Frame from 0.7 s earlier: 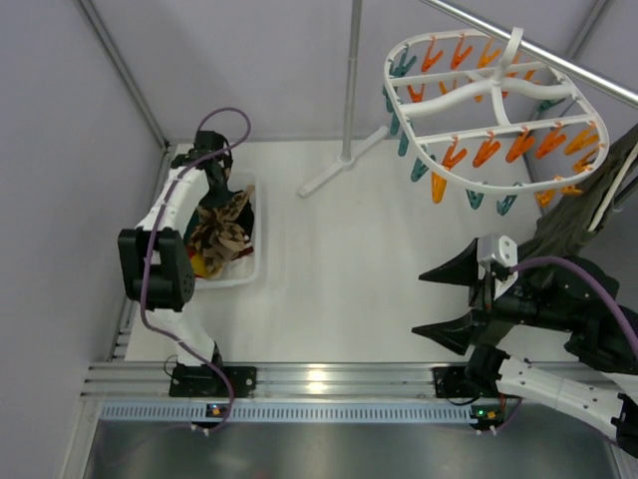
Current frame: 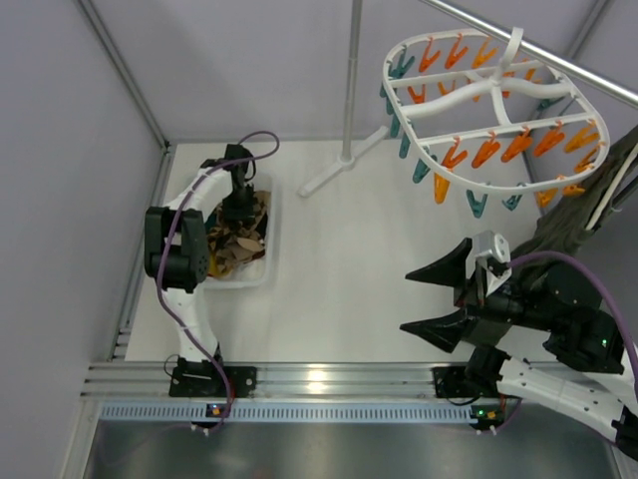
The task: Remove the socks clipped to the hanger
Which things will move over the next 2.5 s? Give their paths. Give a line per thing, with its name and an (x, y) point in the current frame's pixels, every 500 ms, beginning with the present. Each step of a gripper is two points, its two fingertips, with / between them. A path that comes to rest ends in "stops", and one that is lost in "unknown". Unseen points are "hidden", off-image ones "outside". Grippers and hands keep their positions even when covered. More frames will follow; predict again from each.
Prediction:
brown checkered sock: (237, 232) (234, 228) (228, 221) stops
robot's left gripper: (238, 229)/(247, 229) (223, 224)/(253, 221) (196, 195)/(233, 189) (153, 228)/(197, 218) (151, 259)/(195, 253) (165, 260)/(208, 258)
robot's right gripper: (401, 323)/(406, 276) (402, 316)/(411, 270) (398, 265)/(428, 239) (436, 244)/(479, 236) (453, 244)/(500, 238) (454, 242)/(502, 237)

